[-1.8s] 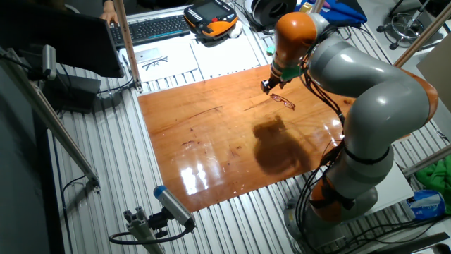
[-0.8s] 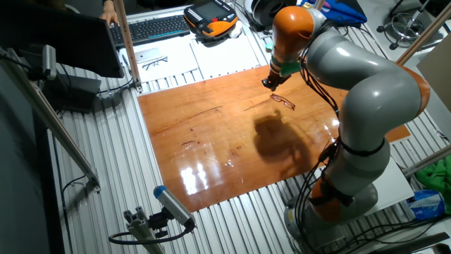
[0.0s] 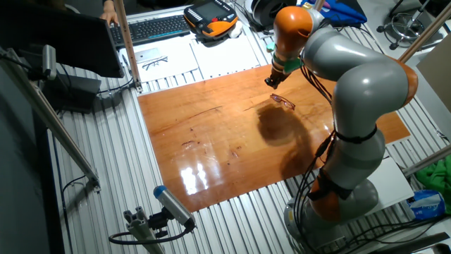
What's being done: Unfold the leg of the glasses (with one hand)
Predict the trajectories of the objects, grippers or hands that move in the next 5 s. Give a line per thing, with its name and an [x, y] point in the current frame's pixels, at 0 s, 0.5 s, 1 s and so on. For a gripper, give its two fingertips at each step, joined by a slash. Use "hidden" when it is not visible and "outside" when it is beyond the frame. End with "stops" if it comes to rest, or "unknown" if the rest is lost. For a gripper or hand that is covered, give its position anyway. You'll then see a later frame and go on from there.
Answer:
gripper: [273, 88]/[273, 88] [275, 90]/[275, 90] [278, 92]/[278, 92] [279, 93]/[279, 93] [279, 95]/[279, 95] stops

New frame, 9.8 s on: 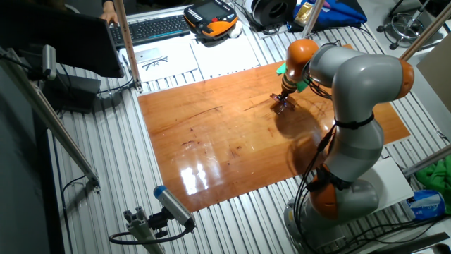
red-brown framed glasses: [283, 102] [283, 102] [284, 99] [287, 99] [289, 98] [292, 97] [295, 100] [299, 107] [297, 108] [291, 110] [286, 113]
gripper: [281, 99]/[283, 98] [282, 99]/[282, 99] [283, 97]/[283, 97] [285, 95]/[286, 95] [287, 94]/[288, 94] [290, 93]/[290, 92] [291, 92]/[292, 92] [292, 92]/[292, 92] [290, 93]/[290, 92] [284, 95]/[284, 95] [279, 98]/[279, 98]

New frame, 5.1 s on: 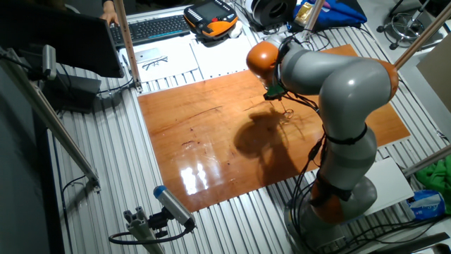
gripper: [279, 99]/[279, 99] [277, 99]/[278, 99] [275, 100]/[277, 100] [273, 100]/[279, 99] [281, 95]/[287, 94] [287, 94]/[289, 93] [292, 94]/[292, 94] [294, 96]/[294, 96] [295, 98]/[295, 98] [296, 101]/[296, 101] [294, 107]/[294, 107]

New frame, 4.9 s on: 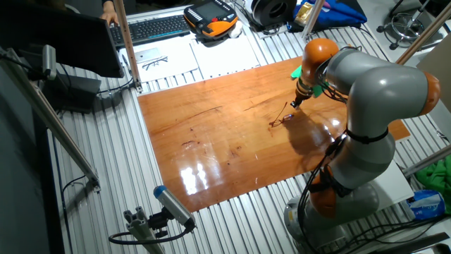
gripper: [295, 106]/[295, 106] [293, 109]/[293, 109] [293, 113]/[293, 113] [289, 115]/[289, 115] [286, 114]/[286, 114] stops

